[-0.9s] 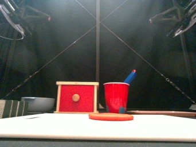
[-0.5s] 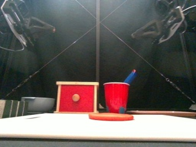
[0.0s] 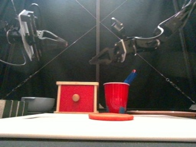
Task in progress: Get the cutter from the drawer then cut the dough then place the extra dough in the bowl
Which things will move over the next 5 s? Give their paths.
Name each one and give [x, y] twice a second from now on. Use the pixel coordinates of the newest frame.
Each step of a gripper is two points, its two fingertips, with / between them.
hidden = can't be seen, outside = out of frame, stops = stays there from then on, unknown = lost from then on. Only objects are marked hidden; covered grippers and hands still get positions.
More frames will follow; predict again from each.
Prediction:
robot's left gripper: [62, 40]/[62, 40] [75, 69]/[77, 64] [67, 91]/[76, 78] [70, 95]/[80, 82] [68, 97]/[80, 83] [71, 99]/[82, 86] [70, 101]/[81, 89] [72, 101]/[80, 91] [71, 101]/[80, 91] [71, 101]/[80, 90] [70, 101]/[80, 90]
robot's right gripper: [94, 59]/[94, 59] [77, 74]/[77, 74] [75, 80]/[75, 80] [75, 81]/[75, 81] [75, 82]/[75, 82] [74, 81]/[74, 81] [73, 81]/[73, 81] stops

